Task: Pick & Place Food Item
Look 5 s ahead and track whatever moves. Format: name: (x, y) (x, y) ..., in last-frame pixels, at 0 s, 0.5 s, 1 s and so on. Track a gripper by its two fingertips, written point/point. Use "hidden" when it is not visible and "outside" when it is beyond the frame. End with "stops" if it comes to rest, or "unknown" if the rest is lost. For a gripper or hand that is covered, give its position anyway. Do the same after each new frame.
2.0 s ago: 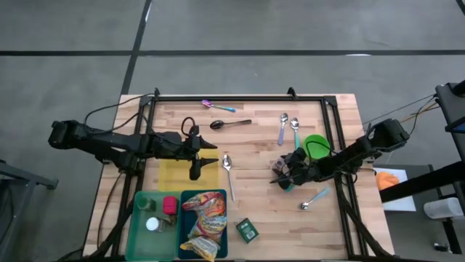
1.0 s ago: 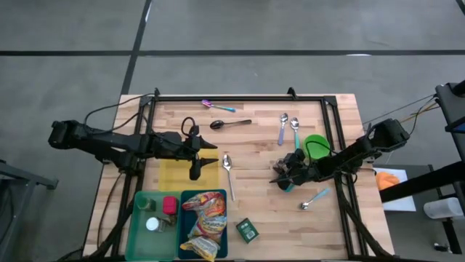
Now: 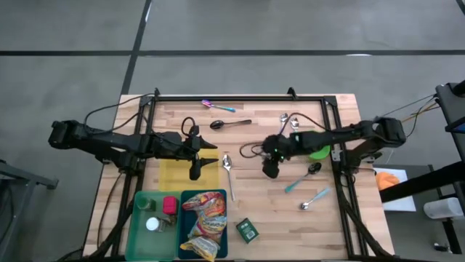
robot's right gripper: (262, 164)/(265, 157) (254, 169)/(256, 162) (247, 170)/(249, 163) (244, 169)/(246, 163) (242, 169)/(244, 162) (242, 169)/(244, 161) (241, 170)/(243, 159) (242, 168)/(244, 156) (241, 166)/(245, 154) (242, 165)/(248, 153) (236, 169)/(244, 158)

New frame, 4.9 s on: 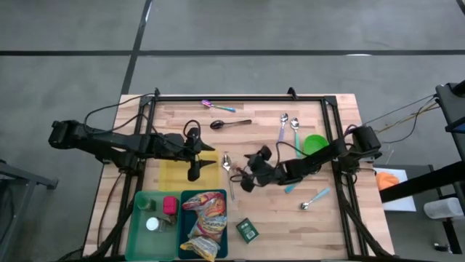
robot's right gripper: (237, 168)/(244, 157) (238, 172)/(248, 162) (239, 170)/(248, 161) (240, 169)/(250, 160) (242, 168)/(249, 161) (242, 168)/(248, 163) (243, 171)/(248, 165) (251, 170)/(255, 165) stops

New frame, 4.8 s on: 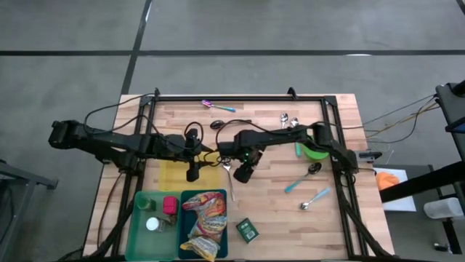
robot's right gripper: (250, 172)/(254, 165) (249, 171)/(253, 164) (247, 171)/(253, 161) (245, 167)/(251, 156) (239, 167)/(244, 155) (248, 165)/(253, 153) (265, 161)/(267, 149) (283, 155)/(283, 142) (286, 155)/(287, 142) stops

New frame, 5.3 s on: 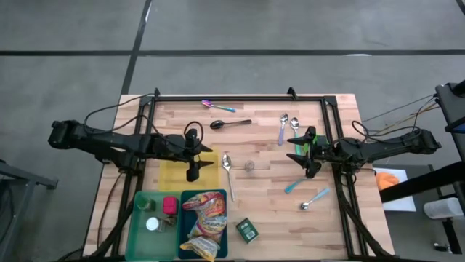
robot's left gripper: (213, 151)/(214, 163) (212, 152)/(214, 163) (228, 154)/(231, 165) (242, 151)/(245, 163) (247, 151)/(250, 170) (251, 153)/(253, 171) (251, 153)/(254, 171) (249, 154)/(252, 171) (249, 155)/(252, 172) (250, 159)/(252, 170) (251, 161)/(252, 169)

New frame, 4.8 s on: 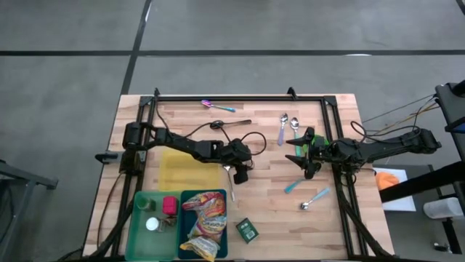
small glass spice jar: (249, 166) (249, 166) (248, 164) (224, 176) (199, 189) (178, 206) (163, 227) (161, 242) (162, 243) stops
robot's left gripper: (250, 161)/(252, 168) (251, 162)/(252, 169) (250, 161)/(252, 168) (235, 160)/(237, 168) (201, 179)/(205, 186) (180, 199)/(184, 206) (165, 221)/(168, 229) (161, 239)/(165, 247) (164, 239)/(168, 247) (165, 239)/(170, 246) (164, 237)/(172, 248)

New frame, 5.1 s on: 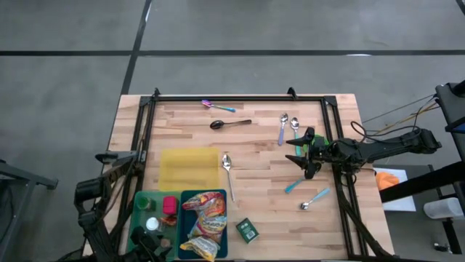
robot's left gripper: (164, 237)/(172, 248) (163, 238)/(171, 250) (160, 237)/(170, 249) (167, 228)/(177, 241) (190, 204)/(199, 220) (210, 184)/(219, 199) (232, 186)/(237, 203) (240, 195)/(242, 213) (250, 202)/(251, 219) (242, 200)/(255, 204) (244, 201)/(250, 215)

